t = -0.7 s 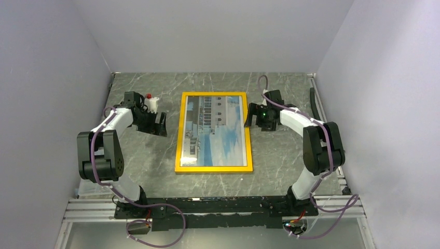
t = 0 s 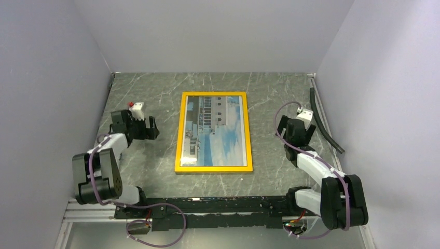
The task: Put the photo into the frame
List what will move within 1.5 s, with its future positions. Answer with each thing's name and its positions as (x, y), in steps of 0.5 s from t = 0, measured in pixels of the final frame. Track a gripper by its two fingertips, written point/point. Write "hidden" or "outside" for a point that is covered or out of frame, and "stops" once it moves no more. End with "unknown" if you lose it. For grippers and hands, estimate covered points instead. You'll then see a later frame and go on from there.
robot's right gripper: (284, 127)/(302, 134) (289, 124)/(308, 131) (285, 118)/(304, 124) (284, 119)/(302, 124)

